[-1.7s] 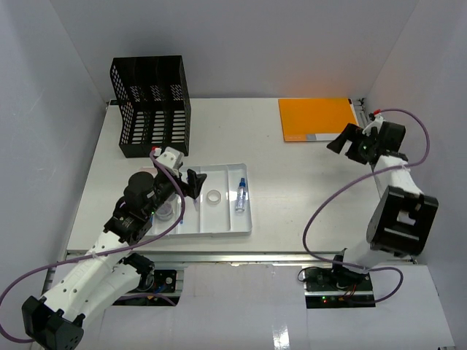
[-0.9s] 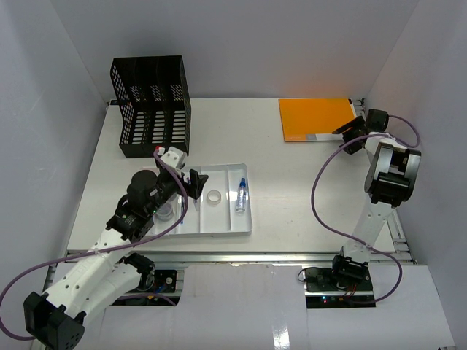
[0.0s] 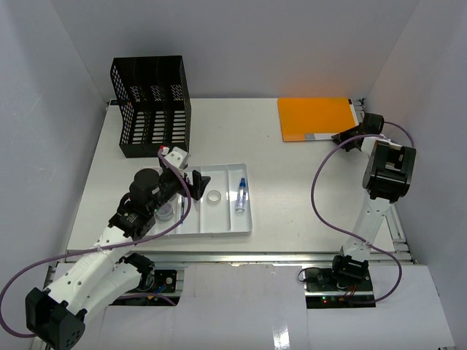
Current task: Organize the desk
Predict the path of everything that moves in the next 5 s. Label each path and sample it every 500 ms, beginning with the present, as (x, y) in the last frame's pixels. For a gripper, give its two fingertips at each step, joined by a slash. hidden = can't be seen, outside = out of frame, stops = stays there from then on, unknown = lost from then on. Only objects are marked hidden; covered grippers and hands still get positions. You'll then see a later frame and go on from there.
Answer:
orange folder: (317, 119) (311, 132) (305, 141) (304, 143) (309, 142) (291, 135) (260, 104) (184, 77) (158, 89) (162, 81) (164, 87)
robot's left gripper: (189, 164)/(210, 177) (229, 169)/(242, 188) (286, 160)/(295, 182) (302, 155)/(311, 174) (303, 157)/(303, 158) (288, 151)/(289, 152) (248, 111)/(249, 111) (176, 104)/(178, 104) (152, 109)/(154, 109) (158, 98)/(159, 98) (160, 109)/(162, 109)
robot's right gripper: (333, 138)/(334, 141) (332, 150)/(333, 151) (329, 153)/(330, 153) (327, 154)/(327, 154) (327, 153)/(327, 153) (323, 144)/(333, 153) (318, 155)/(331, 152) (313, 168)/(327, 164) stops

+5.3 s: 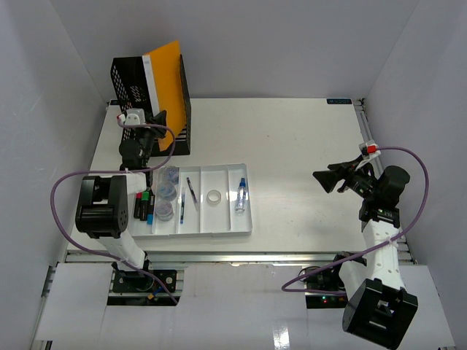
orange folder: (165, 93) (166, 95) (165, 96) (163, 95) (163, 90) (165, 87) (165, 80) (166, 81) (172, 92) (178, 97) (179, 98)
robot's left gripper: (159, 109)/(165, 110) (159, 97)/(166, 98) (161, 94)/(164, 94) (158, 98)/(161, 99) (155, 93)/(158, 94) (162, 95)/(165, 95) (162, 87)/(165, 88) (165, 95)/(168, 95) (155, 101)/(178, 105) (141, 84)/(165, 87) (176, 159)/(192, 172)
robot's right gripper: (314, 171)/(328, 165) (314, 171)/(328, 165) (314, 171)/(329, 164) (314, 171)/(329, 164) (315, 171)/(329, 164) (315, 171)/(329, 164) (315, 171)/(329, 164) (315, 171)/(330, 164) (316, 171)/(331, 164) (320, 169)/(339, 164) (331, 170)/(353, 170)

